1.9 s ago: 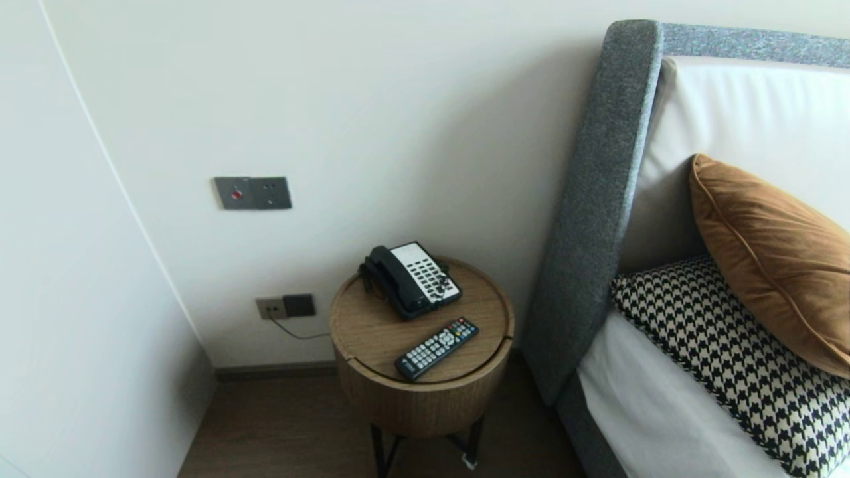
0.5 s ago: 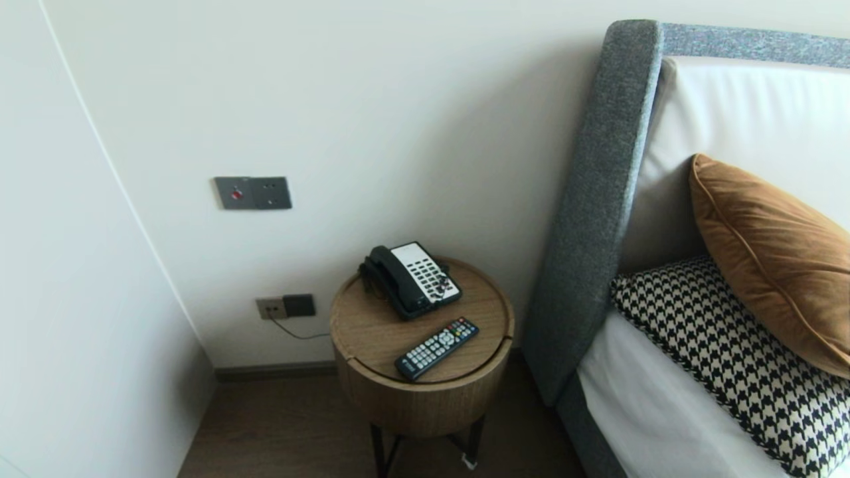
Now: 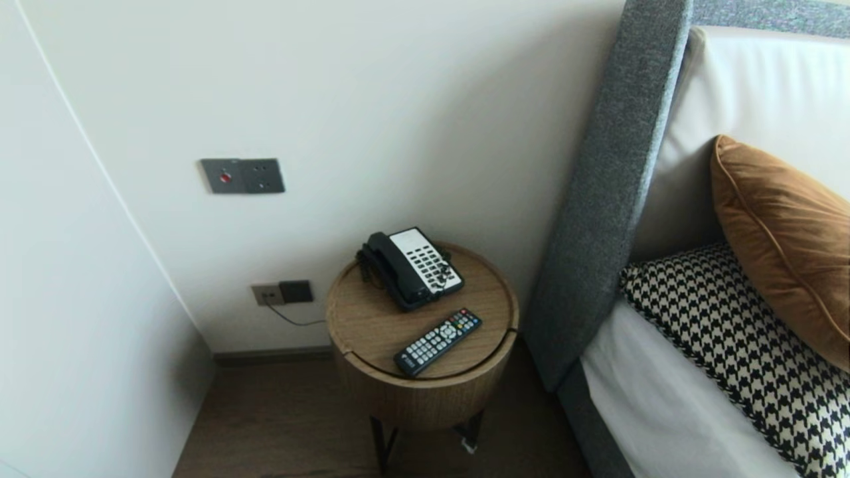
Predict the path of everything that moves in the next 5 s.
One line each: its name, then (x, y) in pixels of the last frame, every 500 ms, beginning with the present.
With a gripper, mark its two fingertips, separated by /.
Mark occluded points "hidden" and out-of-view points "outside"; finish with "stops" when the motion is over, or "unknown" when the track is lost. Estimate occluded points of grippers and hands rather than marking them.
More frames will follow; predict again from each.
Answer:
black remote control: (437, 343) (439, 334) (442, 327) (444, 323) stops
curved wooden drawer: (424, 358) (425, 347) (426, 336) (427, 326) (429, 321) stops
robot's left gripper: outside outside outside outside outside outside outside outside outside outside (149, 400)/(150, 400)

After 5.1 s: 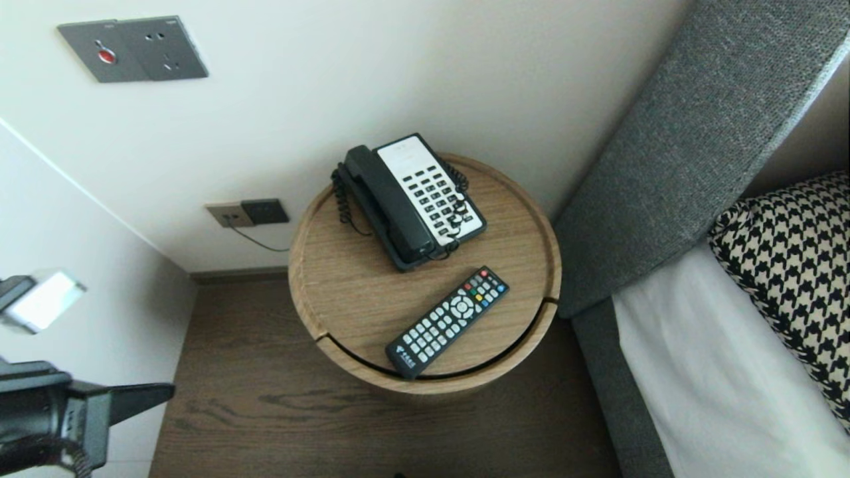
curved wooden drawer: (430, 316) (430, 316) (430, 316) (430, 316) (432, 324) (440, 356) (446, 382) (453, 404) (459, 427) (460, 433) (461, 436)
robot's left gripper: (173, 391)/(174, 391) (311, 329)/(313, 329) (359, 327)/(360, 327) (366, 343)/(367, 342) (361, 363)/(362, 363) (347, 389)/(348, 388) (354, 420)/(355, 420) (355, 454)/(357, 454) outside outside (346, 413)/(348, 413)

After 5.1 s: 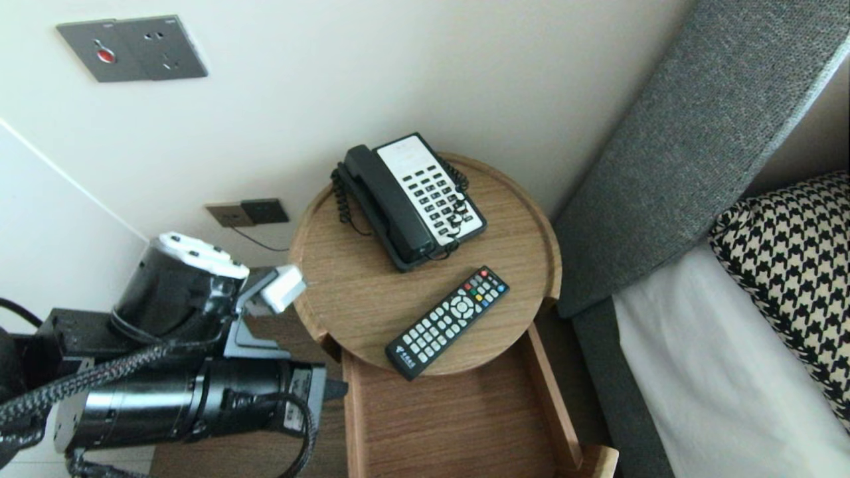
black remote control: (446, 321) (446, 321) (446, 321) (446, 321) (446, 321) (446, 321) (446, 321) (452, 322) (459, 324) (468, 365) (480, 427)
robot's left gripper: (348, 392)/(349, 392) (386, 302)/(388, 303) (420, 293)/(453, 322) (440, 283)/(482, 336) (441, 290)/(485, 349) (437, 292)/(481, 351) (445, 303)/(470, 337) (448, 302)/(470, 331) (458, 299)/(483, 330) (472, 336)/(497, 374) (475, 404)/(498, 453)

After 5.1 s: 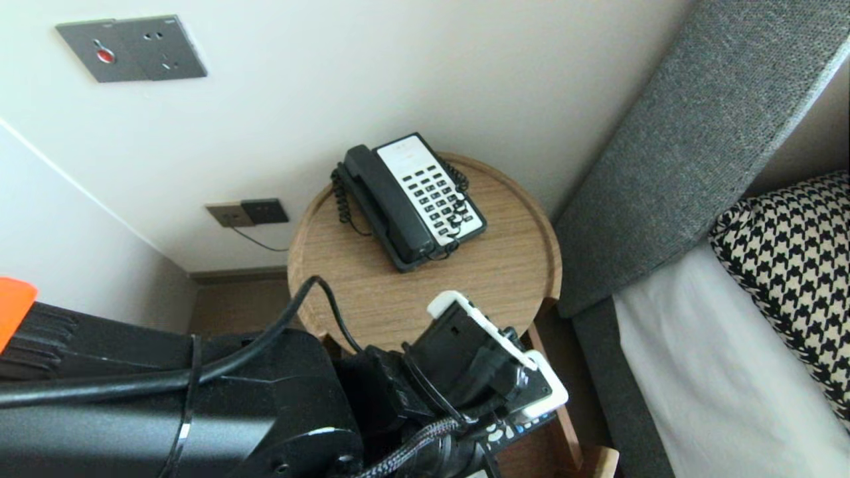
robot's left gripper: (476, 413)/(498, 463) (472, 433)/outside (472, 445)/outside (486, 434)/outside (467, 415)/(481, 456) (466, 408)/(479, 447) (464, 397)/(478, 434) (463, 394)/(476, 429) (462, 391)/(476, 426) (462, 372)/(487, 429) (460, 349)/(492, 413)

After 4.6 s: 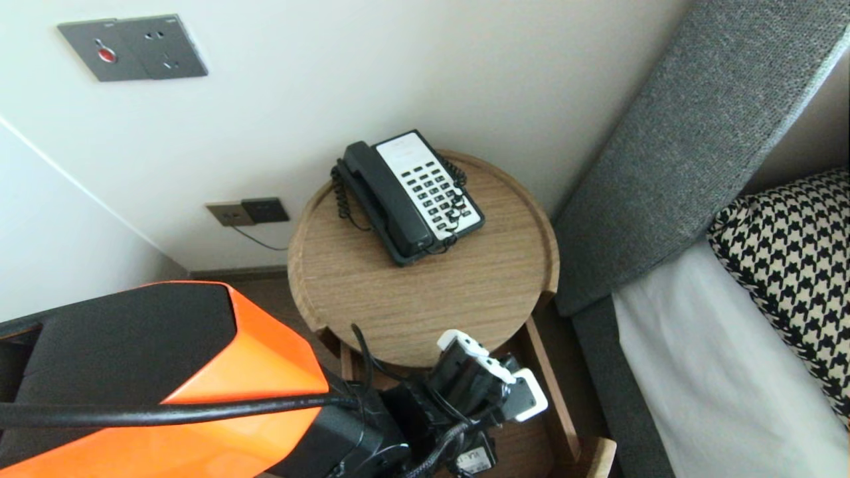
curved wooden drawer: (460, 430) (456, 419) (453, 410) stops
robot's left gripper: (463, 367)/(489, 425) (458, 350)/(491, 414) (458, 356)/(492, 424) (459, 338)/(497, 408) (454, 328)/(499, 404) (413, 310)/(470, 377) (350, 336)/(376, 355) (293, 448)/(294, 450) outside outside outside

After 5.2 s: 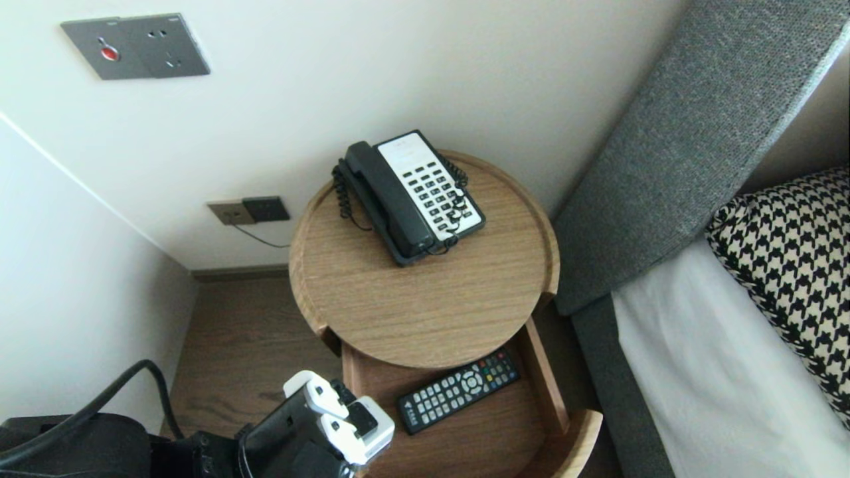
curved wooden drawer: (453, 410) (444, 373) (435, 338) (430, 313) stops
robot's left gripper: outside (377, 474)/(378, 475) (376, 420)/(377, 421) (377, 383)/(378, 383) (378, 376)/(379, 376) (351, 412)/(352, 413) (277, 441)/(278, 442) (164, 400)/(165, 399) (45, 453)/(47, 453) outside outside

